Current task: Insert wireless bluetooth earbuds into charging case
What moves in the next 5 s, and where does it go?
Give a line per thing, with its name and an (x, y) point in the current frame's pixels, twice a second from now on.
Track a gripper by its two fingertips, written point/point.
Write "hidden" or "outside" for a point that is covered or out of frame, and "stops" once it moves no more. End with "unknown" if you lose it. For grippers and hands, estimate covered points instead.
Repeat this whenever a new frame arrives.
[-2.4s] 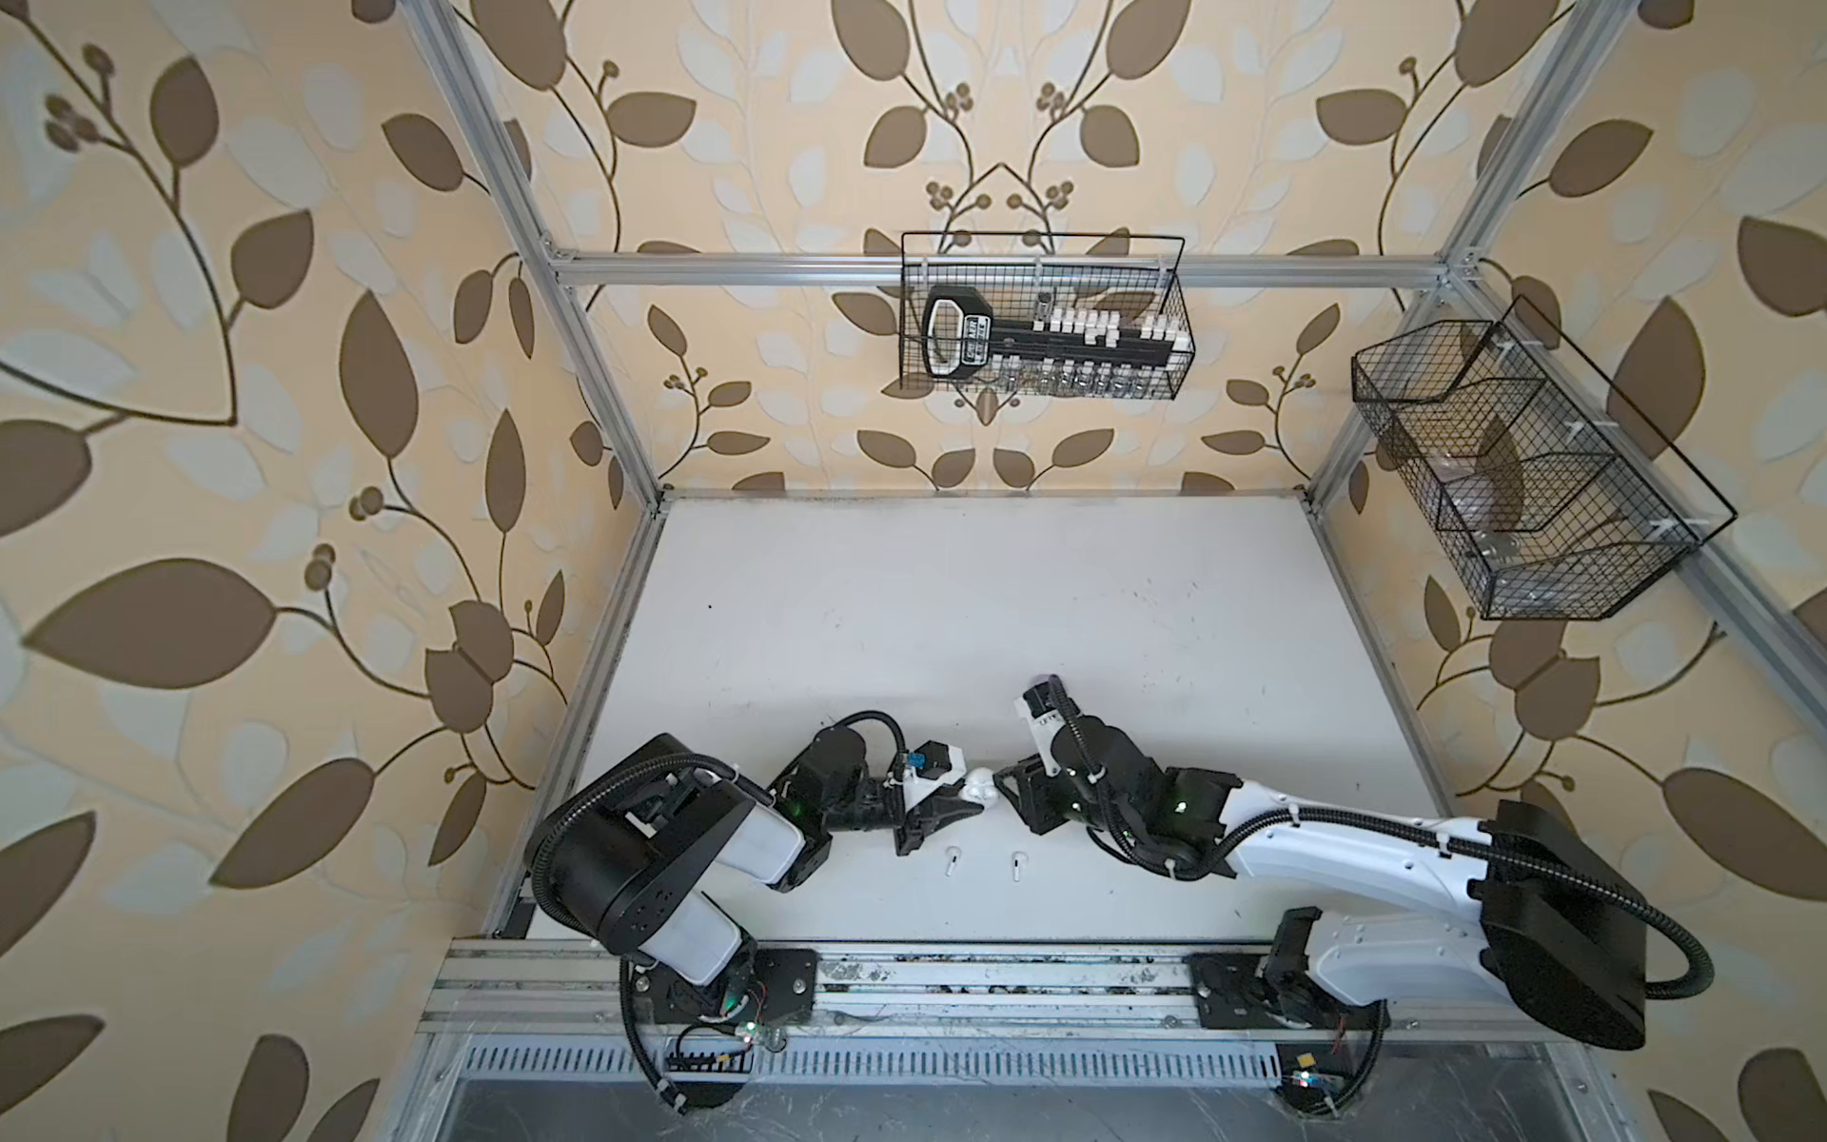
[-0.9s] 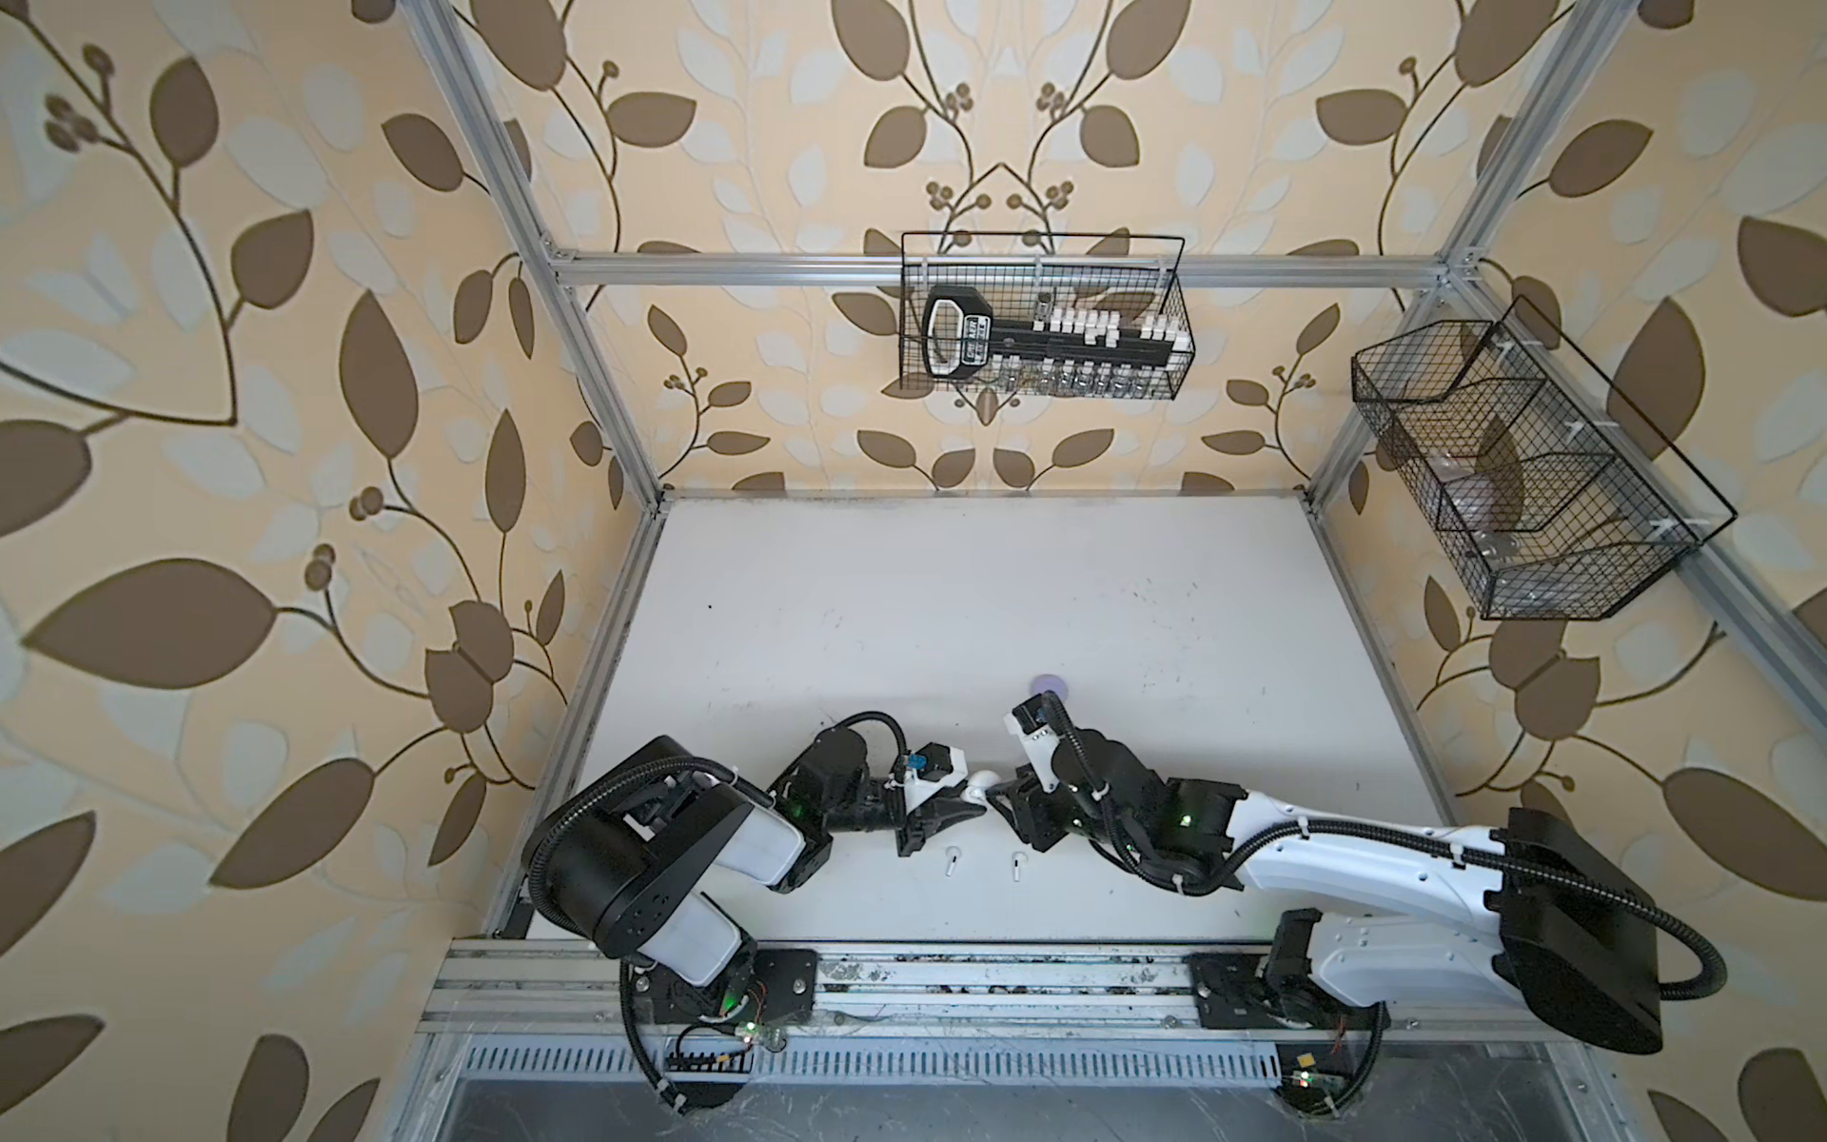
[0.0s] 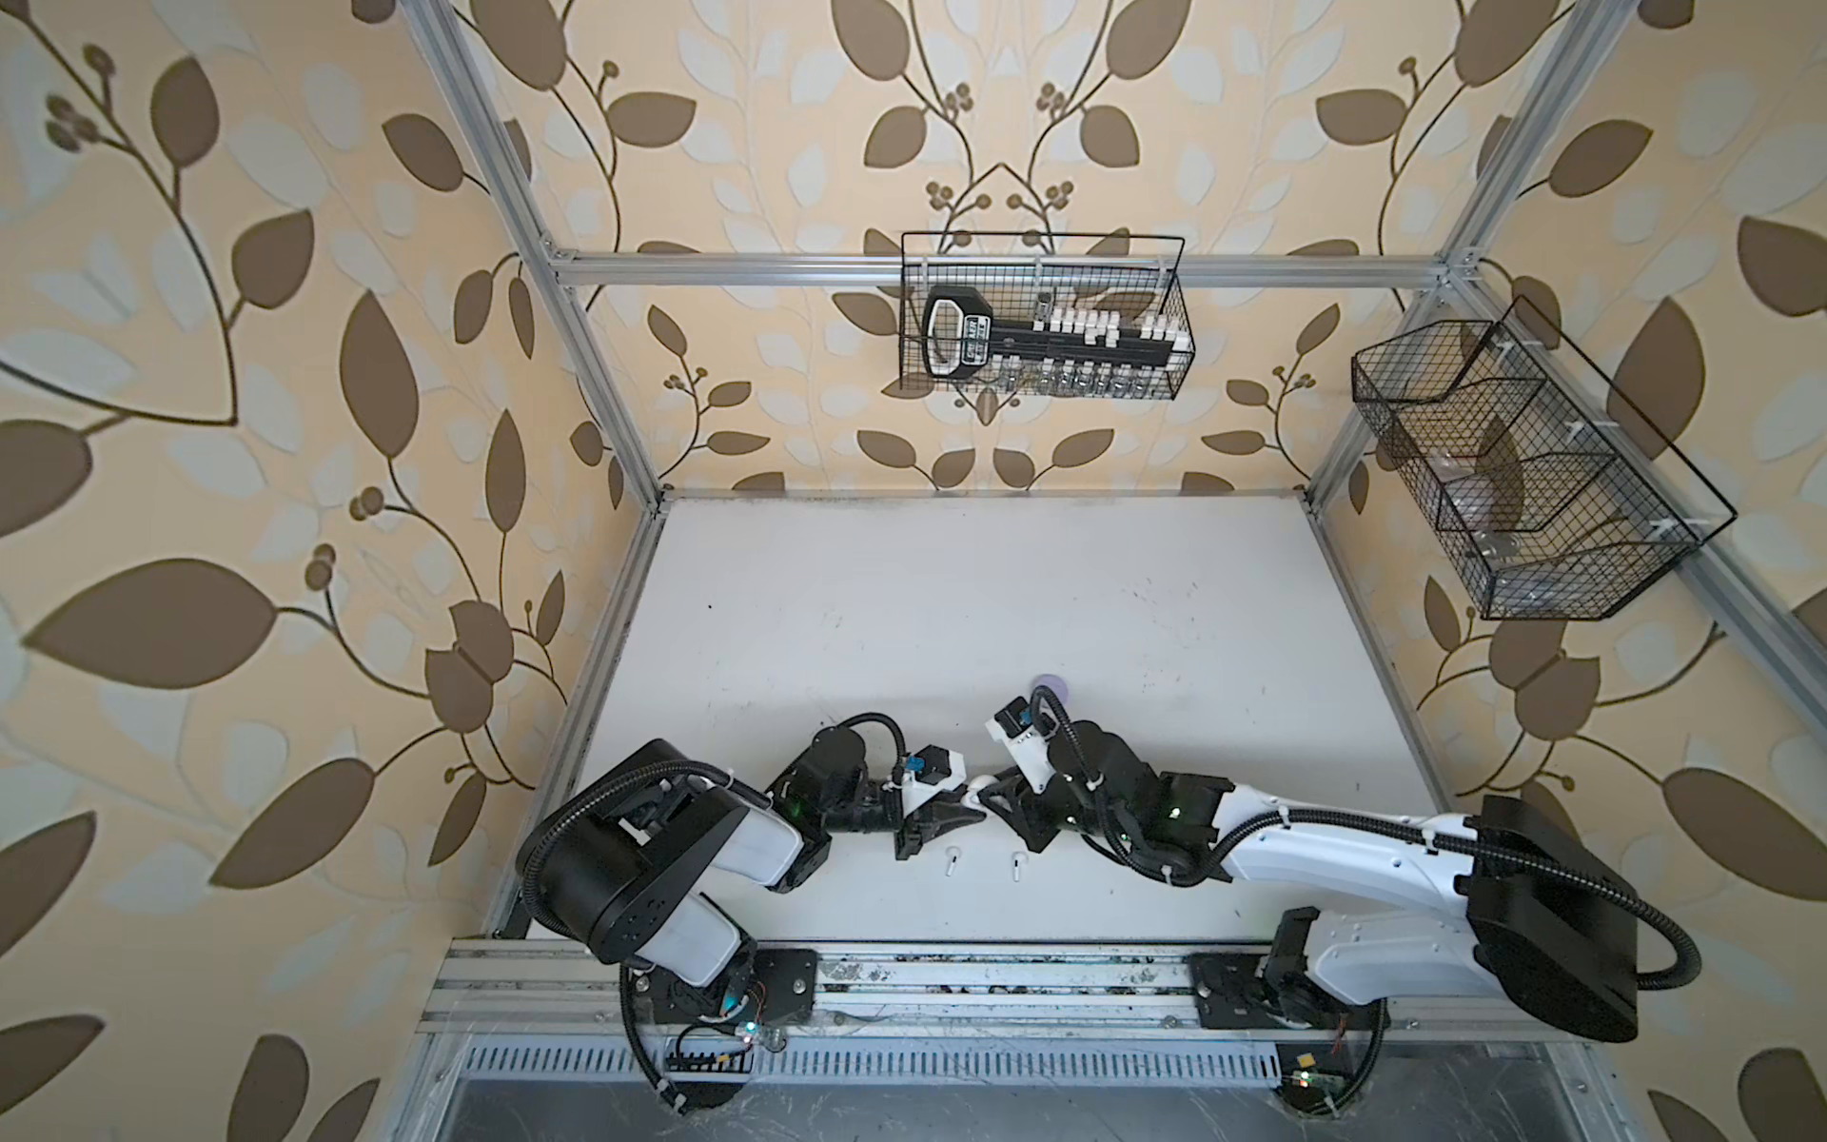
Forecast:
robot's right gripper: (981, 797)/(994, 784) (989, 795)/(998, 786) (986, 793)/(1002, 777) (1015, 779)/(1042, 762) (1035, 820)/(1065, 807) (1027, 857)/(1054, 846) (1005, 854)/(1034, 845) (1009, 860)/(1031, 853) stops

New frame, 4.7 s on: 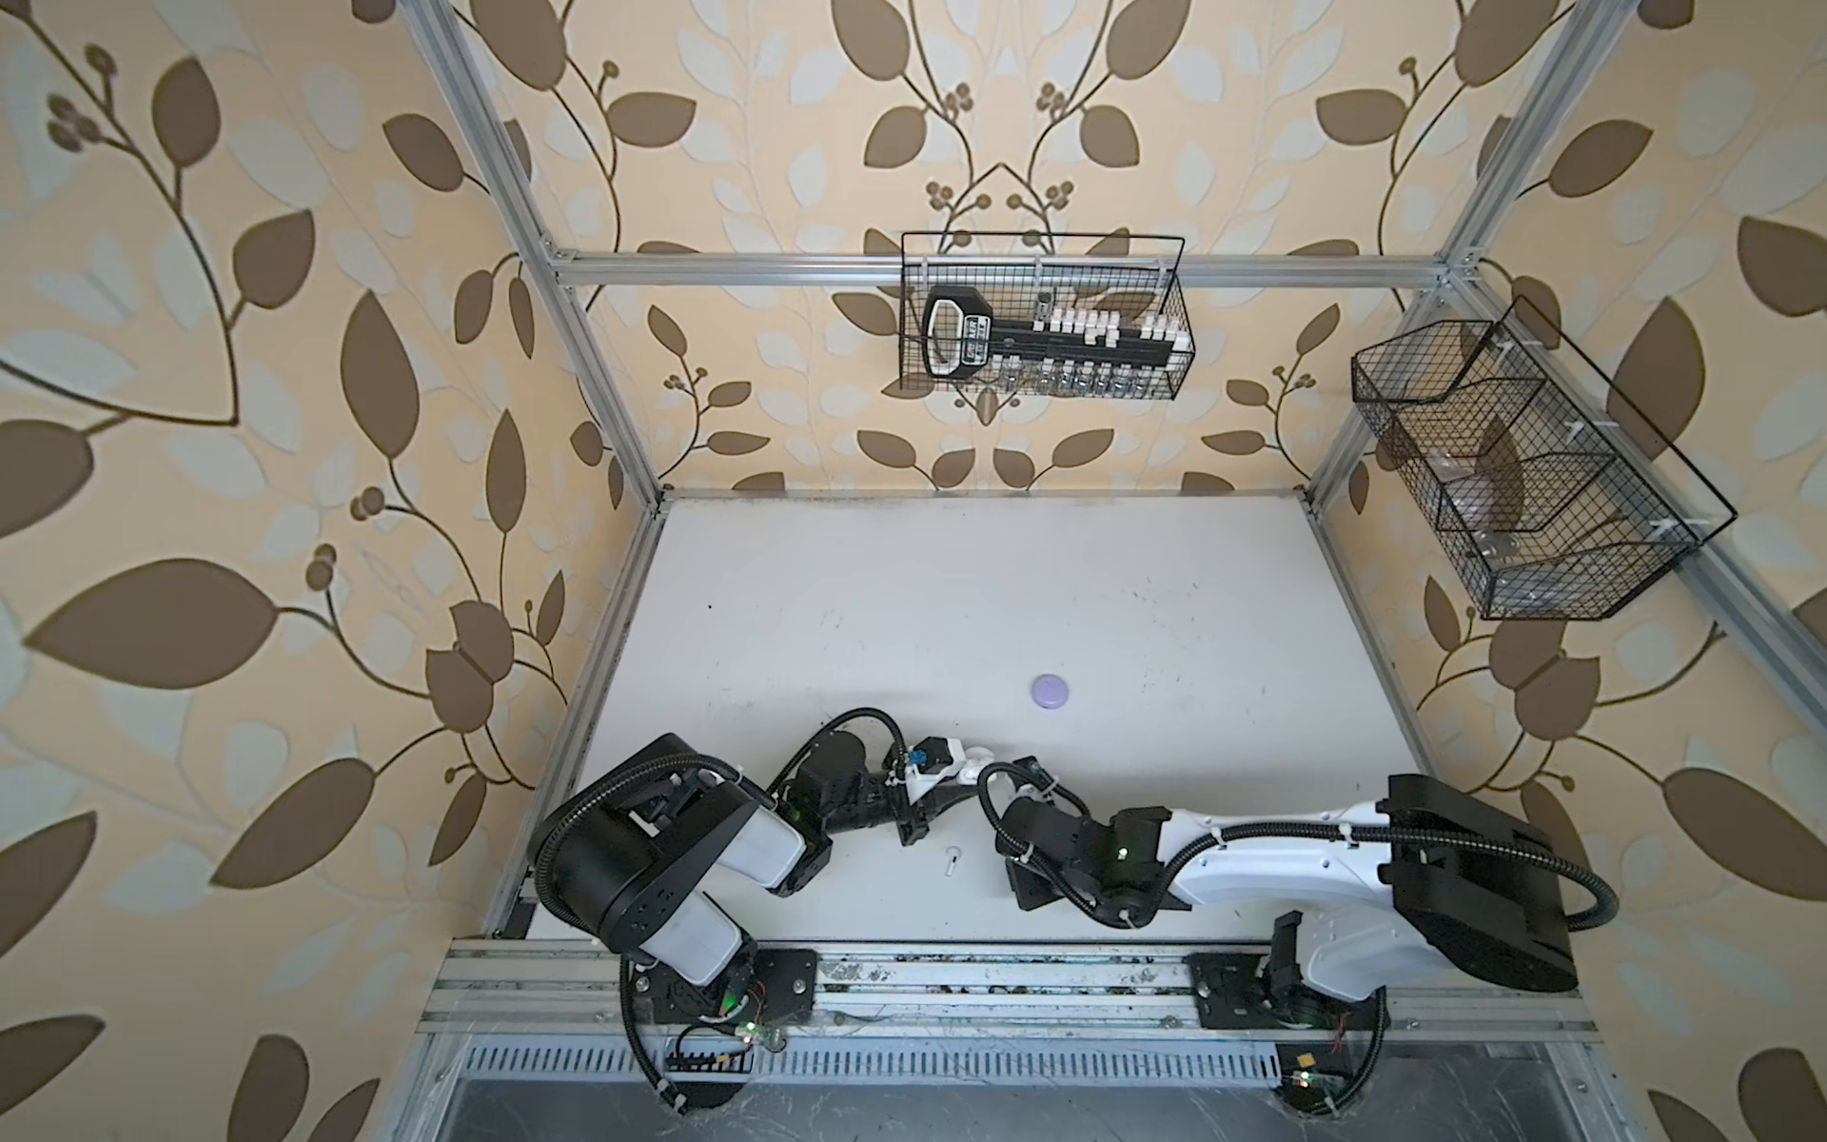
white earbud: hidden hidden hidden hidden (1010, 787) (1005, 754) (991, 742) (973, 734) stops
robot's right gripper: (1009, 866)/(1029, 860) (1011, 866)/(1025, 861) (1011, 855)/(1022, 852) (1016, 833)/(1025, 831) (1019, 790)/(1028, 789) (1012, 756)/(1019, 755) (998, 743)/(1005, 742) (977, 734)/(984, 733) stops

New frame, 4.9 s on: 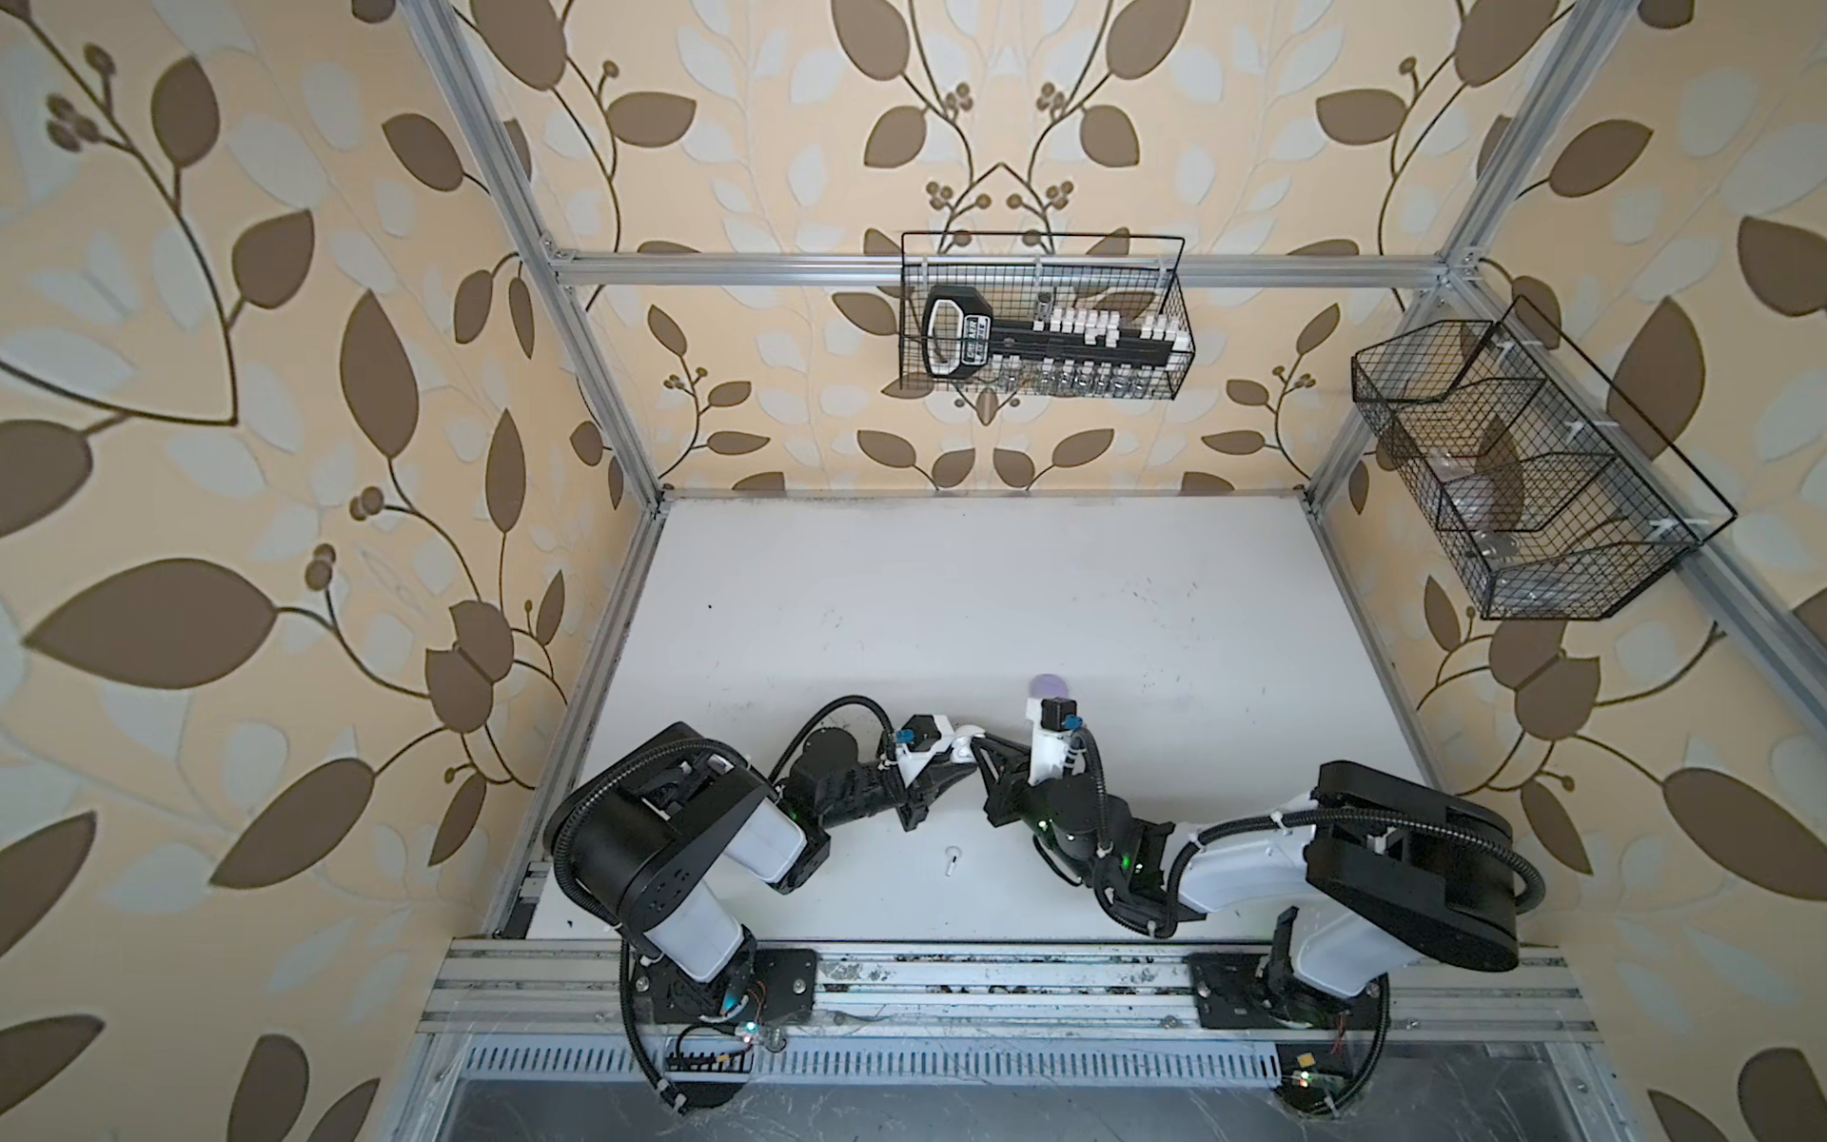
white charging case: (968, 745) (968, 743) (969, 744) (972, 747) (966, 739) (956, 727) (951, 722) (951, 722) (947, 720) (934, 704) (921, 685)
white earbud: (971, 739) (971, 741) (972, 744) (975, 747) (969, 739) (959, 727) (954, 722) (954, 722) (950, 720) (937, 705) (924, 688)
robot's left gripper: (966, 750)/(972, 764) (967, 750)/(973, 764) (966, 749)/(973, 763) (971, 759)/(977, 773) (961, 743)/(967, 757) (949, 733)/(955, 747) (945, 727)/(953, 739) (946, 727)/(953, 740) (944, 725)/(951, 737) (933, 720)/(941, 731) (922, 695)/(931, 705)
robot's right gripper: (974, 742)/(981, 741) (973, 748)/(987, 745) (991, 749)/(1010, 745) (1016, 793)/(1042, 790) (951, 850)/(979, 840) (939, 868)/(962, 860) (944, 867)/(967, 857) (958, 865)/(980, 854) (937, 854)/(962, 837) (938, 847)/(957, 830) (925, 876)/(941, 857)

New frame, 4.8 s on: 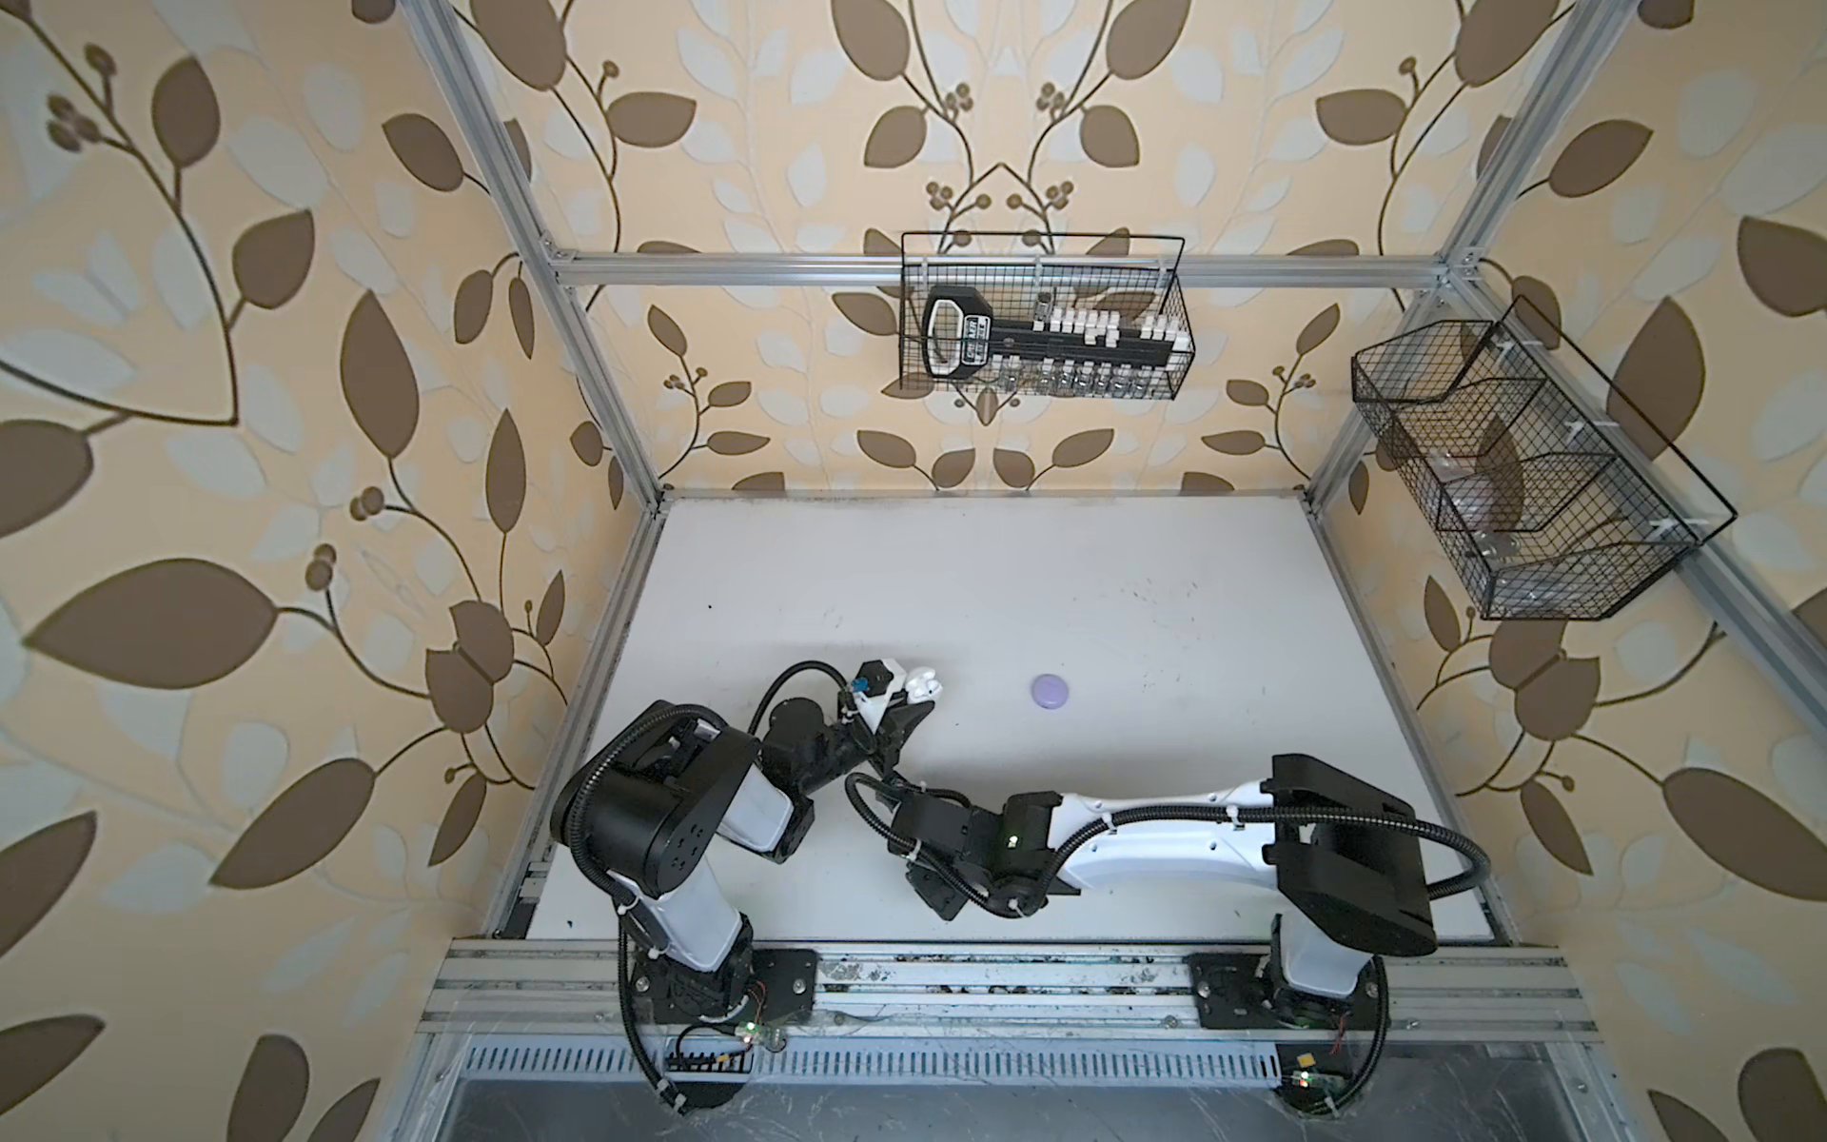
white charging case: (922, 685) (919, 685) (919, 682) (919, 682) (918, 682) (916, 682) (926, 691) (950, 712) (971, 735) stops
white earbud: (925, 688) (922, 688) (922, 685) (922, 685) (921, 685) (919, 685) (929, 694) (953, 715) (973, 738) (973, 742) hidden
robot's left gripper: (922, 694)/(931, 704) (920, 693)/(929, 703) (918, 691)/(927, 701) (918, 691)/(927, 700) (916, 691)/(925, 699) (916, 691)/(926, 700) (920, 694)/(929, 704) (954, 719)/(961, 731) (972, 747)/(977, 760) stops
robot's right gripper: (919, 872)/(936, 853) (927, 871)/(943, 852) (935, 863)/(951, 844) (943, 868)/(959, 850) (943, 867)/(957, 851) (943, 864)/(954, 853) (954, 861)/(962, 851) (986, 806)/(995, 800) (998, 744)/(1007, 741) (982, 737)/(991, 733) (965, 733)/(974, 729)

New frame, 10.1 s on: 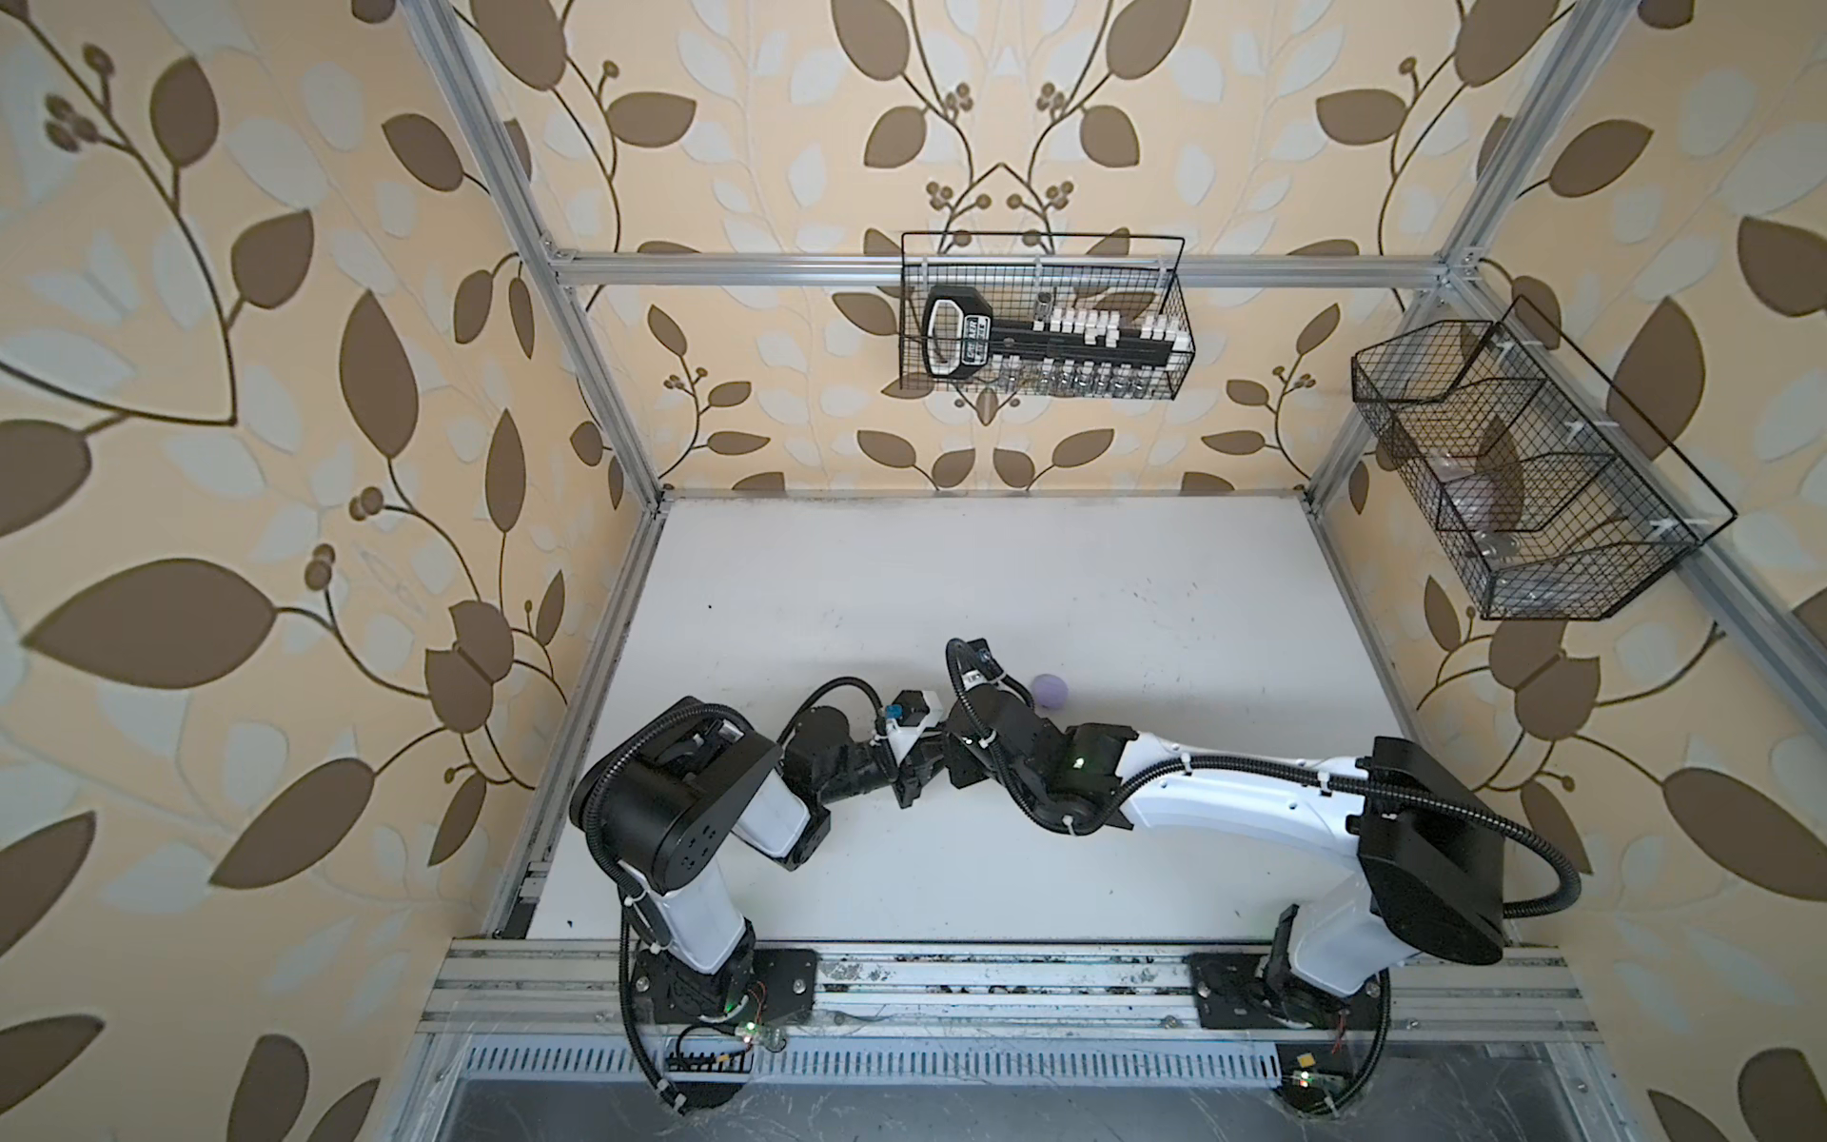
white charging case: (962, 728) (962, 728) (962, 728) (962, 728) (967, 733) (972, 738) (983, 767) (989, 792) (988, 794) (989, 790) (1000, 746)
white earbud: hidden hidden hidden hidden hidden (976, 742) (984, 769) (991, 794) hidden hidden hidden
white earbud: hidden hidden hidden hidden hidden (965, 739) (975, 764) (984, 786) (982, 788) hidden hidden
robot's left gripper: (964, 732)/(970, 745) (963, 732)/(970, 745) (962, 734)/(968, 747) (962, 734)/(968, 747) (962, 734)/(969, 747) (964, 736)/(970, 749) (986, 783)/(990, 798) (989, 795)/(992, 811) (984, 794)/(987, 809) (983, 788)/(987, 803) (994, 738)/(1001, 752)
robot's right gripper: (944, 727)/(962, 721) (944, 726)/(958, 721) (946, 726)/(959, 723) (947, 727)/(959, 723) (947, 730)/(963, 725) (961, 727)/(987, 719) (994, 728)/(1022, 722) (974, 778)/(1000, 771) (976, 793)/(1000, 787) (1006, 784)/(1031, 780) (1089, 768)/(1120, 768)

